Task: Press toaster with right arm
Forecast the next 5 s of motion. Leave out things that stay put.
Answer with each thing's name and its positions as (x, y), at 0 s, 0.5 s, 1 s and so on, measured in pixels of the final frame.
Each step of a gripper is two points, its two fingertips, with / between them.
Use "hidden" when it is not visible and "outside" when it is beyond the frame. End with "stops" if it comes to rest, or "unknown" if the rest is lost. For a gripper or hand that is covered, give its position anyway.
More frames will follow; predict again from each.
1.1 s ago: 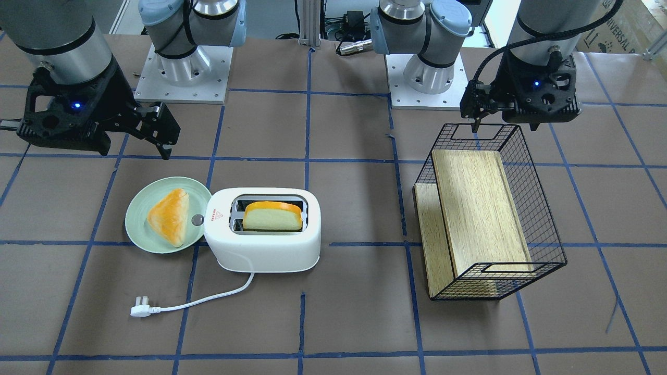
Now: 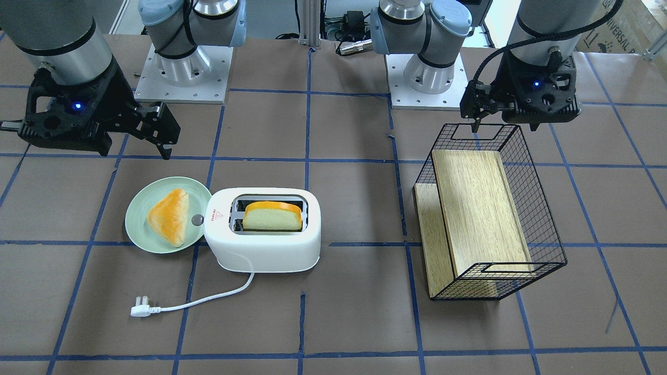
left gripper: (167, 158)/(105, 154) (161, 160)/(114, 157) (166, 174)/(135, 173) (172, 190)/(157, 190) (177, 199)/(171, 200) (181, 202)/(175, 203) (186, 207)/(181, 209) (191, 214)/(187, 215) (195, 219)/(191, 220) (196, 223)/(192, 225) (197, 226)/(193, 227)

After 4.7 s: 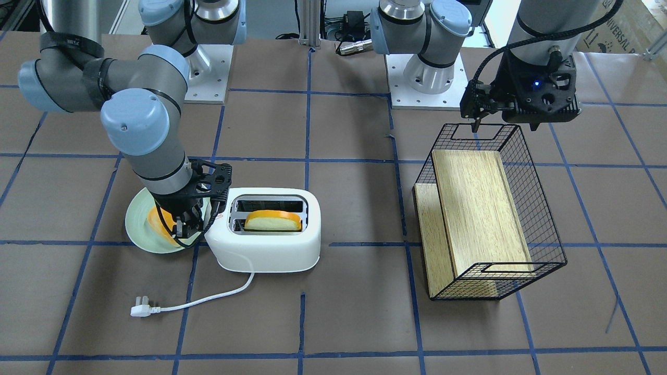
left gripper: (197, 225)/(193, 226) (197, 227)/(193, 228) (198, 228)/(194, 229) (195, 225)/(190, 226) (189, 216)/(184, 218) (183, 207)/(178, 209) (179, 202)/(173, 204) (176, 194)/(168, 196) (179, 180)/(155, 180) (183, 165)/(141, 164) (186, 150)/(127, 147)

